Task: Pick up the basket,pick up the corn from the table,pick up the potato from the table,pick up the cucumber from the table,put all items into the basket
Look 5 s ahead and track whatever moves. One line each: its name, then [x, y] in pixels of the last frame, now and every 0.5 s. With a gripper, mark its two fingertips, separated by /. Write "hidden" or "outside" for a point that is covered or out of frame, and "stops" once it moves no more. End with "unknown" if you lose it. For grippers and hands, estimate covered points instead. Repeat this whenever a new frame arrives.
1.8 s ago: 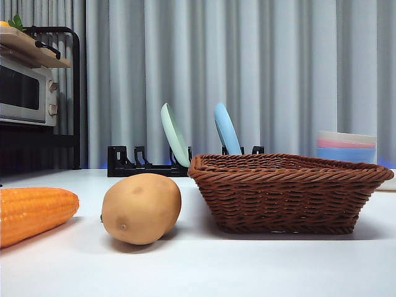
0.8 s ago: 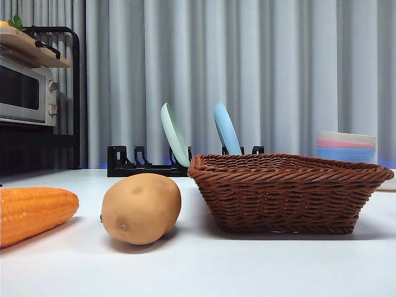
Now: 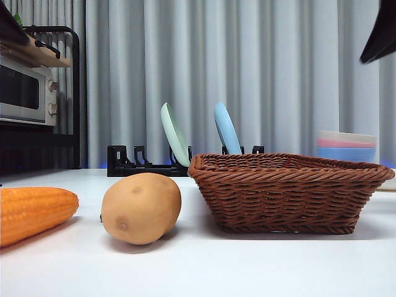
brown wicker basket: [288, 192] [288, 192] [289, 190] [298, 128] [309, 58] [325, 21] [317, 61] [272, 81] [249, 95] [287, 95] [295, 92]
green cucumber: [133, 205] [133, 205] [133, 205] [133, 205] [133, 205] [133, 204] [119, 140] [174, 107] [228, 86] [269, 95] [275, 93]
left gripper: [0, 54]/[28, 43] [30, 73]/[50, 57] [25, 81]/[61, 52] [60, 117]/[98, 94] [99, 150]/[139, 135] [119, 195]/[155, 194] [125, 134]/[150, 136] [182, 101]/[209, 95] [225, 77]/[253, 64] outside [121, 160]/[198, 155]
right gripper: [361, 61]/[395, 71] [336, 106]/[366, 116] [309, 152]/[343, 161] [322, 95]/[341, 101] [338, 30]/[346, 33] outside [344, 28]/[353, 32] [300, 52]/[308, 54] [278, 70]/[285, 71] [315, 73]/[322, 74] [321, 72]/[328, 74]

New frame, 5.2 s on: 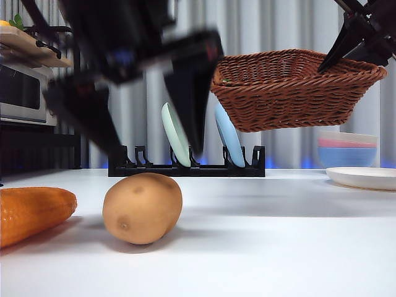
brown wicker basket: [294, 90] [294, 90] [284, 97] [256, 103] [243, 114] [237, 130] [238, 129] [238, 129] [238, 129] [233, 130] [224, 138]
tan potato: [142, 209] [146, 207] [167, 57] [208, 34] [207, 94] [199, 115] [193, 118] [192, 118] [192, 118] [187, 117] [179, 123]
orange corn cob: [25, 215] [25, 215] [25, 215] [25, 215] [25, 215] [25, 215] [25, 215] [25, 215] [58, 123] [171, 18] [216, 105]
green cucumber: [272, 90] [272, 90] [273, 93] hidden [201, 110] [199, 135] [194, 133] [194, 133] [193, 133] [187, 132] [175, 137]
left gripper: [121, 160]/[198, 155] [126, 199]/[187, 210] [106, 84]/[186, 87] outside [192, 92]/[241, 87] outside [0, 167]/[49, 167] [0, 212]/[58, 226] [0, 139]/[51, 148] outside [199, 85]/[237, 69]
right gripper: [319, 71]/[325, 72] [319, 71]/[326, 73] [308, 75]/[315, 77] [280, 76]/[288, 77] [267, 85]/[275, 86] [263, 104]/[270, 104] [263, 103]/[270, 103] [263, 103]/[270, 103] [262, 103]/[270, 103] [258, 103]/[266, 103] [253, 112]/[261, 112]

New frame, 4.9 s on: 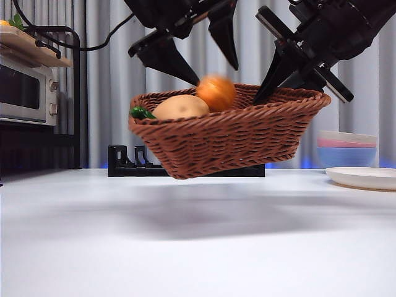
brown wicker basket: [227, 130] [211, 171] [198, 189] [194, 191] stops
tan potato: [181, 115] [174, 155] [165, 171] [161, 172] stops
orange corn cob: [216, 94] [217, 149] [214, 174] [211, 177] stops
green cucumber: [178, 130] [161, 166] [148, 180] [144, 181] stops
left gripper: [199, 85]/[237, 69] outside outside outside outside [0, 53]/[33, 43] [0, 49]/[37, 38] [0, 44]/[23, 31] outside outside outside
right gripper: [254, 103]/[261, 103] [251, 145]/[258, 147] [251, 146]/[281, 163] [271, 55]/[307, 76] [303, 0]/[327, 6] [343, 25]/[375, 22] [357, 38]/[390, 42] [363, 43]/[395, 50] stops

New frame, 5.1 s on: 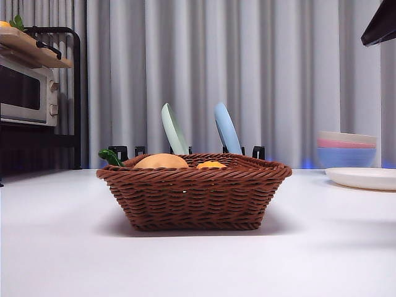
right gripper: [363, 43]/[395, 50] [363, 44]/[395, 50] [373, 39]/[395, 45] outside outside outside outside outside outside outside outside

